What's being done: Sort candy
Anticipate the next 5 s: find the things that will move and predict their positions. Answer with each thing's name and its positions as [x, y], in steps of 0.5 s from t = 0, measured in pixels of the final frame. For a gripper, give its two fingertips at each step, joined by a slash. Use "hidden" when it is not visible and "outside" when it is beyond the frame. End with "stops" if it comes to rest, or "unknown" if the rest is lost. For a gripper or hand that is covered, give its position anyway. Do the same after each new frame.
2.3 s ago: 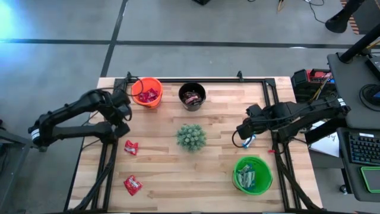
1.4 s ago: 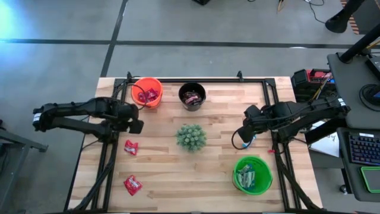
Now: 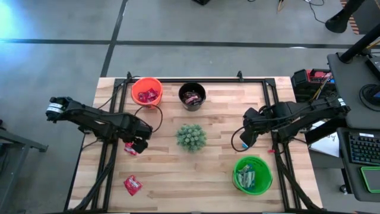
small red candy packet: [131, 147] [131, 147] [131, 147] [131, 147] [131, 147] [133, 146] [137, 141] [141, 131] [145, 100] [149, 91] [151, 94]
robot's left gripper: [128, 140]/[134, 146] [128, 143]/[132, 150] [128, 143]/[132, 150] [128, 144]/[132, 151] [128, 147]/[129, 151] [134, 148]/[134, 148] [136, 142]/[136, 142] [144, 130]/[144, 130] [145, 100]/[145, 100] [146, 90]/[146, 90] [145, 82]/[147, 87]
robot's right gripper: [247, 134]/[252, 129] [247, 134]/[252, 130] [246, 135]/[250, 131] [243, 136]/[248, 132] [241, 138]/[246, 134] [241, 138]/[246, 134] [241, 137]/[246, 134] [241, 136]/[246, 133] [239, 135]/[244, 131] [237, 130]/[242, 127] [239, 126]/[244, 122]

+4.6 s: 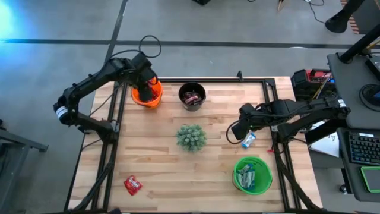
blue and white candy bar: [249, 140] [249, 140] [249, 140] [249, 140] [249, 140] [249, 140] [249, 140] [248, 141] [242, 135] [240, 133] [248, 154]
robot's left gripper: [147, 87]/[147, 88] [145, 82]/[147, 87] [144, 83]/[146, 88] [141, 77]/[143, 82] [140, 76]/[143, 82] [141, 77]/[143, 82] [141, 77]/[143, 82] [141, 77]/[143, 82] [141, 77]/[143, 82] [137, 76]/[140, 82] [130, 79]/[133, 84]
robot's right gripper: [237, 129]/[242, 126] [242, 124]/[247, 120] [251, 127]/[257, 125] [248, 133]/[255, 134] [247, 135]/[254, 137] [248, 138]/[254, 141] [247, 140]/[253, 143] [250, 142]/[251, 142] [242, 135]/[242, 135] [236, 128]/[237, 128] [245, 147]/[245, 147]

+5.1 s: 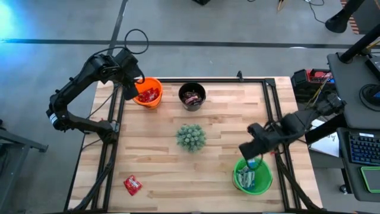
blue and white candy bar: [251, 159] [259, 170] [246, 178] stops
robot's left gripper: [130, 79]/[133, 85] [130, 79]/[133, 85] [130, 79]/[133, 85] [128, 83]/[132, 87] [130, 93]/[137, 97] [133, 115]/[139, 120] [129, 134]/[136, 139] [131, 153]/[135, 161] [126, 168]/[127, 177] [120, 166]/[119, 175] [128, 174]/[127, 182]
robot's right gripper: [247, 153]/[247, 152] [258, 168]/[258, 168] [258, 173]/[261, 171] [255, 173]/[260, 169] [255, 158]/[260, 154] [258, 150]/[262, 145] [257, 150]/[261, 144] [257, 150]/[261, 145] [253, 153]/[258, 149] [244, 159]/[249, 156] [244, 159]/[249, 157]

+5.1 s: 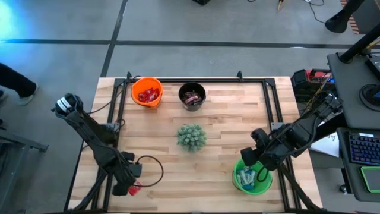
robot's left gripper: [130, 176]/[128, 184] [129, 178]/[126, 186] [125, 178]/[122, 186] [126, 176]/[122, 184] [129, 172]/[125, 180] [137, 177]/[132, 185] [137, 176]/[132, 185] [135, 181]/[130, 189] [134, 179]/[129, 187] [129, 182]/[129, 183] [128, 186]/[128, 186]

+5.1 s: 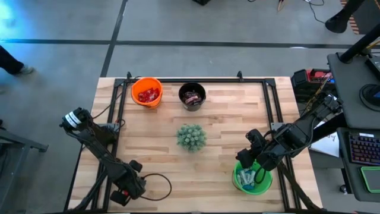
red candy packet: [131, 188] hidden [143, 150] [146, 116] [144, 93] [147, 89] [149, 89] [150, 93] stops
robot's left gripper: [128, 187]/[128, 187] [129, 181]/[129, 181] [142, 152]/[142, 152] [146, 115]/[146, 115] [143, 93]/[143, 93] [146, 88]/[146, 88] [145, 74]/[147, 77] [138, 71]/[140, 75] [133, 80]/[135, 84] [137, 97]/[138, 101] [140, 105]/[139, 110]
robot's right gripper: [237, 158]/[241, 156] [236, 154]/[240, 151] [242, 148]/[247, 145] [238, 131]/[244, 129] [237, 117]/[243, 115] [238, 111]/[244, 109] [239, 109]/[245, 107] [240, 106]/[246, 104] [238, 103]/[244, 100] [229, 102]/[235, 100] [226, 103]/[231, 102]

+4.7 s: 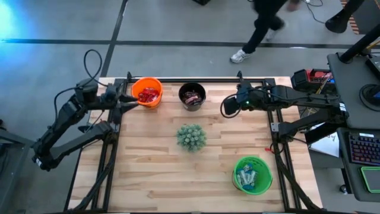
robot's left gripper: [139, 100]/[139, 104] [142, 105]/[141, 109] [147, 106]/[146, 110] [150, 107]/[150, 111] [149, 109]/[148, 114] [148, 111]/[147, 115] [148, 111]/[147, 115] [148, 112]/[147, 116] stops
robot's right gripper: [227, 102]/[232, 101] [226, 104]/[231, 103] [225, 104]/[231, 103] [225, 105]/[230, 104] [225, 105]/[230, 103] [217, 109]/[221, 103] [227, 130]/[225, 122] [223, 161]/[218, 153] [231, 159]/[227, 152] [240, 157]/[236, 150] [245, 154]/[241, 148]

